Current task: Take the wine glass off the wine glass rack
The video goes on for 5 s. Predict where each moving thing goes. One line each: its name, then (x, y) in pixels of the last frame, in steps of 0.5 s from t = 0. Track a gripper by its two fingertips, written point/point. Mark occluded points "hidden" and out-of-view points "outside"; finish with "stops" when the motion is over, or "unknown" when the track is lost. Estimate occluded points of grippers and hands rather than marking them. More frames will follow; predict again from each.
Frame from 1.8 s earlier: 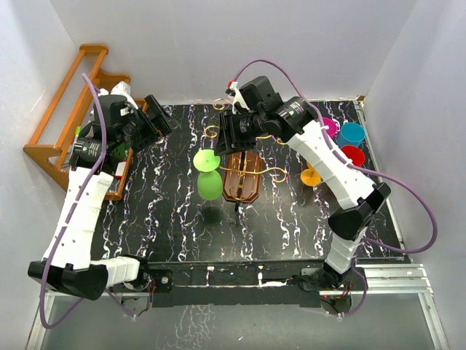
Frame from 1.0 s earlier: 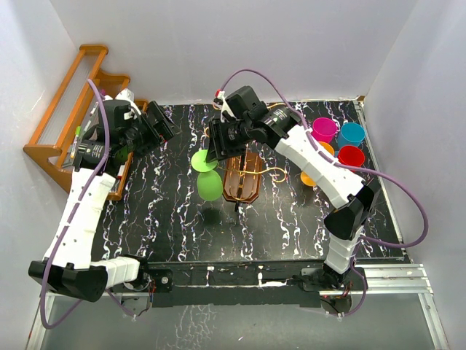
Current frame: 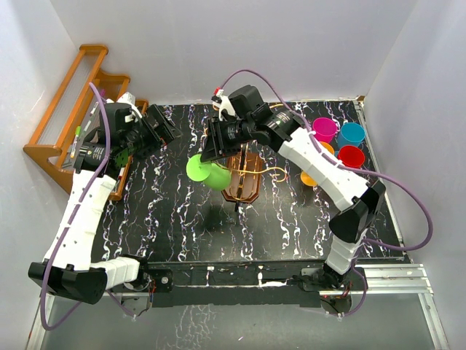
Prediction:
robot's right gripper: (201, 160)/(206, 160) (201, 160)/(205, 160) (204, 159)/(209, 159) (208, 157)/(215, 156) (215, 148)/(224, 148) (219, 155)/(227, 155) (218, 159)/(226, 159) (218, 163)/(225, 163) (211, 161)/(217, 161) (205, 160)/(210, 160) (204, 160)/(207, 160)

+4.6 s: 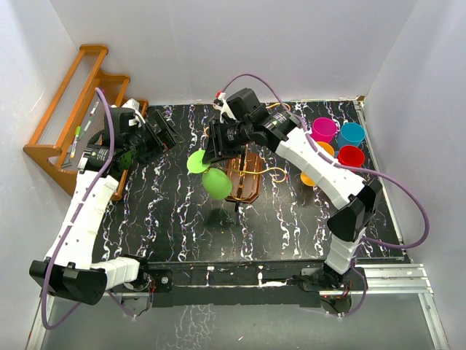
green plastic wine glass: (211, 177) (214, 174) (214, 174) (217, 174) (219, 170) (222, 168) (220, 167) (216, 162) (218, 159) (223, 168) (214, 178)
robot's left gripper: (161, 154)/(183, 139) (161, 154)/(182, 139) (160, 154)/(182, 139) (161, 154)/(183, 139) (161, 154)/(183, 139) (168, 146)/(187, 131) (168, 147)/(187, 131) (168, 148)/(187, 133) (168, 148)/(187, 133) (170, 147)/(188, 132) (169, 136)/(187, 121)
robot's right gripper: (203, 161)/(209, 161) (203, 159)/(205, 159) (199, 159)/(200, 159) (200, 159)/(200, 159) (206, 149)/(207, 149) (213, 150)/(214, 150) (208, 146)/(209, 146) (205, 140)/(205, 141) (208, 140)/(209, 140) (216, 146)/(217, 146) (208, 171)/(208, 171)

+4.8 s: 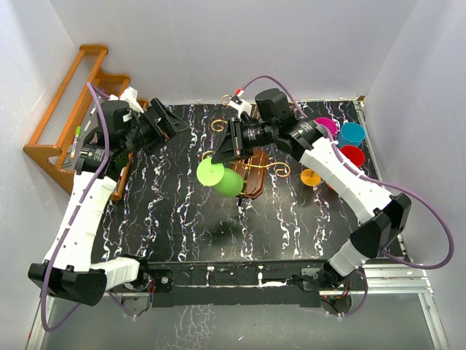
green plastic wine glass: (223, 179) (196, 176) (170, 158) (223, 88) (259, 70) (264, 66) (251, 69) (233, 77) (230, 85) (232, 84) (224, 86)
robot's left gripper: (169, 140)/(188, 124) (162, 130)/(182, 115) (103, 104)/(126, 86) (123, 101)/(145, 85) (199, 87)/(205, 71) (216, 109)/(215, 88) (215, 115)/(216, 96) (217, 120)/(218, 104) (218, 114)/(218, 113) (218, 106)/(218, 104) (196, 98)/(197, 97)
robot's right gripper: (212, 161)/(212, 161) (185, 182)/(186, 182) (166, 150)/(166, 150) (201, 93)/(201, 92) (238, 101)/(239, 100) (243, 104)/(243, 104) (230, 108)/(231, 107) (213, 117)/(213, 117) (212, 125)/(212, 124) (245, 130)/(258, 116) (299, 80)/(301, 79)

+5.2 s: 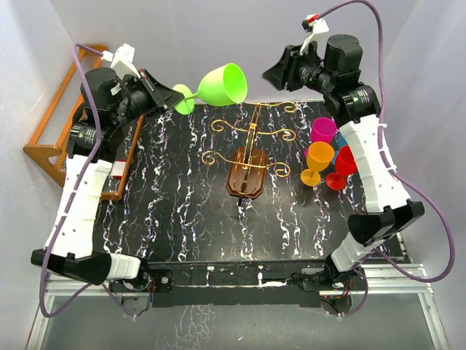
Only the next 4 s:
green plastic wine glass: (216, 88) (216, 95) (216, 95) (292, 92) (348, 103) (313, 176) (314, 191) (326, 185) (328, 185)
robot's left gripper: (182, 95)/(183, 94) (183, 99)/(184, 99) (183, 99)/(184, 99) (169, 108)/(190, 95) (172, 110)/(192, 93) (171, 125)/(191, 109) (160, 132)/(182, 117) (159, 142)/(181, 128) (160, 142)/(182, 128)
robot's right gripper: (264, 74)/(272, 72) (249, 83)/(257, 80) (228, 91)/(236, 88) (256, 88)/(257, 88) (370, 118)/(371, 118) (325, 188)/(326, 188) (330, 196)/(331, 197) (330, 184)/(341, 190) (331, 119)/(358, 132)

